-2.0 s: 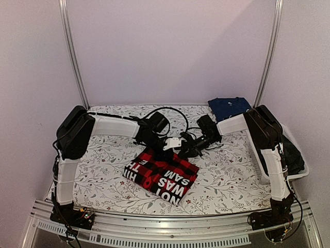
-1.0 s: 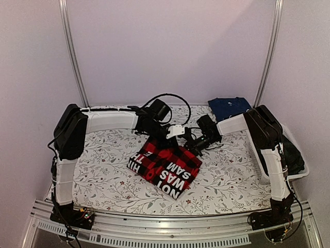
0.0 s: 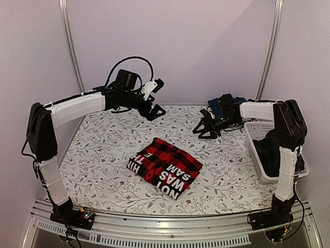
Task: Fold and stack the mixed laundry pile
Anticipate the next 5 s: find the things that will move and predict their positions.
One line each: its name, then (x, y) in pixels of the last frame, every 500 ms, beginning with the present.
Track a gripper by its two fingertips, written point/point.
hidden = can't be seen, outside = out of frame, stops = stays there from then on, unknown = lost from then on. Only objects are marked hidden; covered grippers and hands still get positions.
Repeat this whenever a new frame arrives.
red and black plaid shirt: (165, 168) (165, 168) (164, 164) (173, 156) stops
robot's left gripper: (154, 101)/(165, 114) (136, 111)/(148, 113) (129, 118)/(139, 113) (147, 135)/(157, 130) (161, 145)/(170, 136) (160, 140)/(168, 133) (164, 171)/(172, 165) (149, 134)/(163, 133) (169, 123)/(184, 133) (192, 167)/(195, 176) (197, 171)/(197, 171)
robot's right gripper: (193, 133)/(198, 138) (194, 167)/(201, 169) (192, 157)/(192, 157) (194, 129)/(202, 132) (178, 153)/(182, 159) (182, 140)/(185, 148) (183, 160)/(186, 168) (196, 142)/(201, 149) (215, 110)/(223, 117) (216, 139)/(224, 150) (210, 151)/(217, 161)

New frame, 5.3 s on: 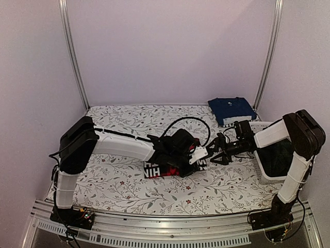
red and black plaid shirt: (174, 156) (174, 156) (175, 157) (180, 154) (181, 150) (183, 149) (182, 151) (180, 154) (174, 156) (168, 159) (167, 162)
robot's left gripper: (198, 169)/(198, 169) (197, 167)/(197, 167) (184, 124)/(196, 132) (158, 88)/(167, 81) (125, 76)/(129, 64) (118, 105)/(124, 94) (111, 116)/(121, 106) (101, 119)/(112, 110) (104, 124)/(113, 114) (132, 151)/(138, 147) (143, 157)/(147, 155)
robot's right gripper: (204, 150)/(211, 160) (194, 150)/(199, 161) (193, 153)/(193, 153) (198, 152)/(198, 152) (197, 146)/(198, 146) (203, 140)/(203, 141) (229, 111)/(230, 111) (170, 153)/(170, 153) (137, 150)/(149, 155) (176, 146)/(184, 149) (172, 175)/(180, 176)

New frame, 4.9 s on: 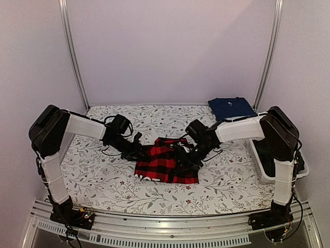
robot's left gripper: (143, 160)/(147, 158) (140, 137)/(146, 134) (144, 147)/(150, 146) (147, 147)/(147, 147) (139, 138)/(139, 138) (140, 145)/(140, 145) (143, 142)/(143, 142) (134, 135)/(145, 132) (145, 170)/(154, 167) (138, 159)/(148, 157) (137, 156)/(145, 152)
robot's right gripper: (174, 174)/(181, 175) (201, 141)/(206, 145) (199, 157)/(205, 161) (198, 155)/(199, 156) (194, 144)/(194, 145) (194, 149)/(195, 149) (200, 146)/(200, 146) (196, 133)/(205, 138) (176, 170)/(183, 175) (182, 156)/(187, 161) (198, 148)/(203, 154)

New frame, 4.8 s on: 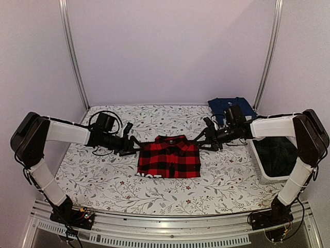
robot's left gripper: (136, 152)/(144, 149) (140, 157)/(147, 153) (146, 157)/(149, 155) (145, 157)/(145, 157) (145, 157)/(145, 157) (146, 157)/(146, 157) (146, 157)/(146, 156) (143, 147)/(143, 147) (142, 155)/(142, 155) (131, 141)/(141, 136) (138, 154)/(148, 150)
robot's right gripper: (193, 143)/(198, 148) (197, 154)/(203, 160) (192, 156)/(197, 162) (199, 153)/(204, 158) (196, 161)/(198, 162) (195, 158)/(196, 159) (190, 161)/(191, 161) (191, 163)/(192, 163) (191, 150)/(196, 154) (189, 140)/(194, 144) (185, 162)/(189, 167)

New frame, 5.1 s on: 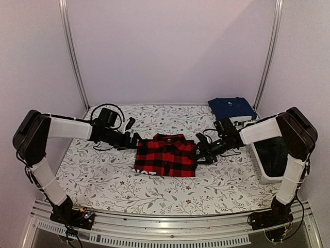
red and black plaid shirt: (166, 157) (166, 157) (166, 157) (169, 157) (172, 157) (173, 151) (173, 140) (197, 120) (210, 106) (222, 99) (229, 102)
robot's left gripper: (134, 147)/(146, 146) (174, 152)/(184, 170) (189, 172)/(191, 183) (195, 168)/(195, 168) (199, 165)/(199, 166) (197, 161)/(198, 163) (170, 134)/(186, 150) (159, 142)/(176, 154) (157, 144)/(174, 157) stops
robot's right gripper: (189, 157)/(194, 162) (212, 140)/(218, 148) (215, 153)/(220, 162) (208, 155)/(215, 168) (193, 153)/(198, 167) (186, 156)/(187, 157) (186, 136)/(187, 136) (208, 112)/(208, 112) (218, 99)/(219, 98) (231, 91)/(231, 91) (240, 95)/(241, 95)

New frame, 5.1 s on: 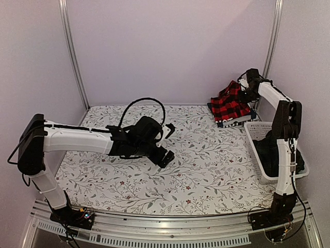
dark green plaid garment: (278, 154) (278, 154) (278, 154) (278, 154) (278, 152) (283, 121) (265, 98) (178, 105) (150, 150) stops
robot's left gripper: (156, 145)/(173, 158) (141, 137)/(160, 143) (131, 114)/(148, 113) (134, 124)/(151, 124) (134, 123)/(150, 123) (134, 123)/(150, 122) (133, 122)/(149, 121) (113, 112)/(129, 107) (103, 120)/(118, 114) (98, 135)/(113, 127) (113, 137)/(114, 136)
robot's right gripper: (240, 100)/(241, 100) (250, 102)/(265, 100) (262, 79)/(279, 82) (266, 141)/(284, 147) (274, 147)/(276, 148) (299, 73)/(300, 73) (275, 30)/(275, 30) (178, 31)/(178, 31) (220, 129)/(230, 135) (171, 118)/(181, 120) (159, 126)/(168, 127)

